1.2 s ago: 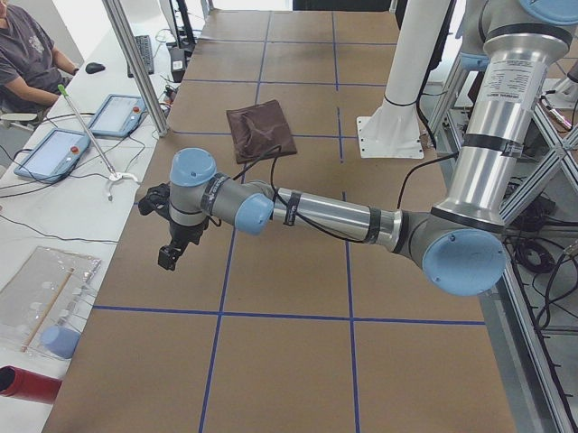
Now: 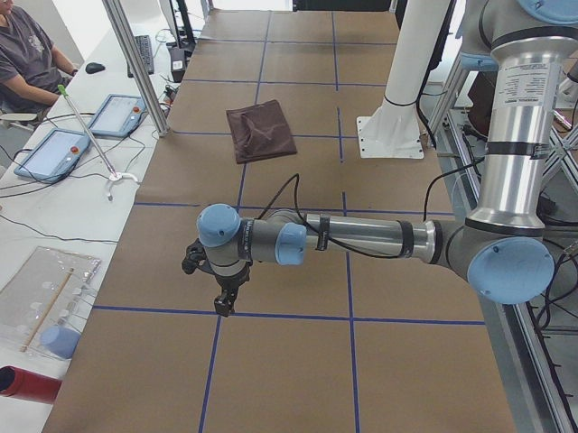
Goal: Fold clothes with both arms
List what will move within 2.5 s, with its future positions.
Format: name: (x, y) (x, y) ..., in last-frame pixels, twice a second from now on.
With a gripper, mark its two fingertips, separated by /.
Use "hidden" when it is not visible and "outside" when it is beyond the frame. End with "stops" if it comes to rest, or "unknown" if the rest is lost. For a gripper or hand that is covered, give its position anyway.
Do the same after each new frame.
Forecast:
robot's left gripper: (231, 310)/(245, 281) (238, 306)/(252, 276) stops

